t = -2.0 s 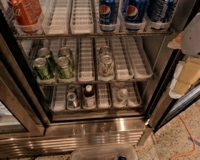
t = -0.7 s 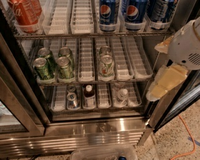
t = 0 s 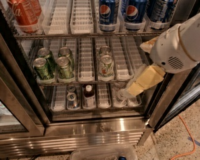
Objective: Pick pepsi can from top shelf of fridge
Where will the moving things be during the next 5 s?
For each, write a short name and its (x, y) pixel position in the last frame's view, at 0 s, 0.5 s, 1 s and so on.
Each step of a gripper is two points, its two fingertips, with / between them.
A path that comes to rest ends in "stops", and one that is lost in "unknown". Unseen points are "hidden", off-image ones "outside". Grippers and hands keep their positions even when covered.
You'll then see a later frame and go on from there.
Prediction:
robot gripper with yellow fingers: (121, 96)/(141, 46) (113, 90)/(135, 45) (110, 88)/(133, 44) (104, 86)/(134, 47) (95, 82)/(132, 51) (89, 67)/(133, 41) (84, 44)/(135, 23) (79, 34)/(131, 18) (75, 34)/(128, 18) (72, 33)/(125, 19) (72, 32)/(123, 20)

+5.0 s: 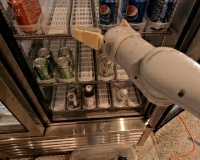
robot gripper with yellow fingers: (72, 32)/(123, 20) (69, 39)/(122, 22) (67, 46)/(121, 23) (66, 43)/(120, 23) (65, 41)/(119, 22) (68, 37)/(118, 20) (78, 32)/(116, 19) (84, 30)/(117, 18) (88, 27)/(117, 18) (88, 25)/(117, 15) (89, 22)/(119, 13)

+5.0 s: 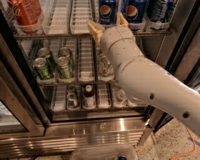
blue pepsi can: (108, 13) (109, 13) (110, 13) (110, 13) (109, 13) (109, 13) (108, 13) (108, 13) (108, 13) (108, 11) (107, 8)
robot gripper with yellow fingers: (89, 22)/(119, 13) (90, 22)/(120, 13) (91, 21)/(121, 13) (93, 20)/(123, 13) (93, 17)/(123, 11) (93, 14)/(122, 9) (93, 11)/(121, 7) (94, 11)/(120, 7) (95, 10)/(120, 7) (95, 9)/(120, 5) (94, 6)/(119, 2)

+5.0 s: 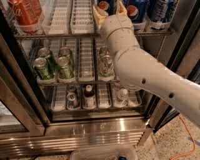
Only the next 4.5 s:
blue pepsi can: (107, 8) (108, 5) (110, 3) (111, 2) (113, 0) (112, 0) (111, 1) (108, 11) (106, 24) (103, 39)
robot gripper with yellow fingers: (94, 6)/(119, 2) (95, 3)/(120, 0) (96, 2)/(122, 0) (97, 1)/(123, 0) (98, 0)/(124, 0) (96, 0)/(125, 0) (95, 0)/(125, 0) (93, 10)/(122, 5) (92, 26)/(119, 19) (90, 41)/(115, 34)

